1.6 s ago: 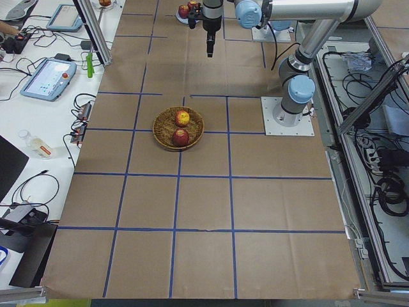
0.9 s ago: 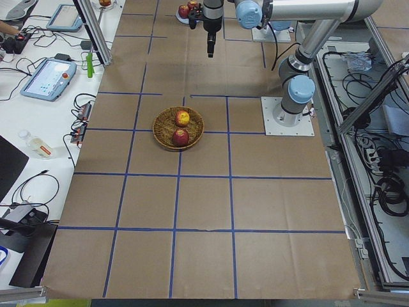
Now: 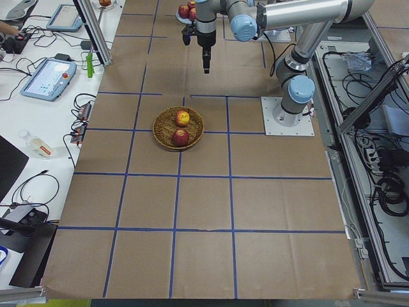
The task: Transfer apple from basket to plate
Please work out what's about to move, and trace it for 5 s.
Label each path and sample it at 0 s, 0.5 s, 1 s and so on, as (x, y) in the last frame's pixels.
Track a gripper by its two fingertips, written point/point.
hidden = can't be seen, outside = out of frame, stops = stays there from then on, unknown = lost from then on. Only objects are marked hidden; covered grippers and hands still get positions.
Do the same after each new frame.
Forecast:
yellow-red apple: (182, 118) (182, 118) (182, 118) (182, 118) (182, 118) (182, 118) (181, 117) (180, 99) (178, 76) (181, 69) (183, 63)
robot's left gripper: (208, 72)/(208, 60) (188, 102)/(191, 89) (179, 119)/(184, 105) (174, 122)/(179, 108) (175, 123)/(179, 109) (181, 125)/(185, 111) (181, 124)/(184, 114) (176, 111)/(178, 102) (179, 80)/(180, 72) (183, 63)/(184, 55) (184, 63)/(185, 57)

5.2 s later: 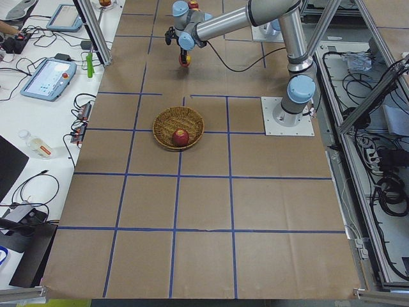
yellow-red apple: (185, 60) (185, 60) (185, 61) (185, 61) (185, 61) (185, 61) (185, 61) (185, 61) (185, 61) (185, 61) (185, 50)
robot's left gripper: (185, 64)/(186, 57) (185, 65)/(186, 58) (185, 65)/(186, 55) (181, 55)/(183, 44) (189, 55)/(191, 43) (201, 53)/(202, 40) stops
robot's right gripper: outside outside outside outside outside outside (184, 24)/(186, 15) (185, 53)/(186, 43) (186, 63)/(187, 53) (184, 67)/(185, 57) (185, 67)/(186, 59)

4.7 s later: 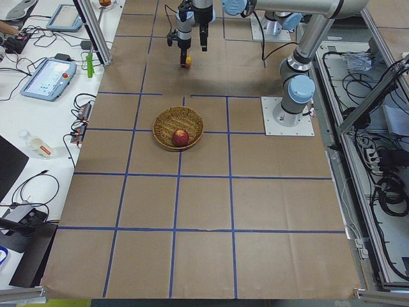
yellow-red apple: (185, 61) (186, 44) (186, 27) (186, 10) (187, 7) stops
robot's left gripper: (205, 51)/(205, 39) (204, 53)/(205, 40) (206, 58)/(207, 45) (208, 60)/(209, 48) (205, 58)/(206, 45) (203, 56)/(205, 44) stops
robot's right gripper: (184, 67)/(185, 58) (185, 67)/(186, 60) (183, 59)/(184, 52) (184, 30)/(184, 24) (187, 8)/(187, 3) outside (192, 2)/outside (192, 6)/(191, 2) (192, 7)/(190, 2) (190, 1)/outside outside

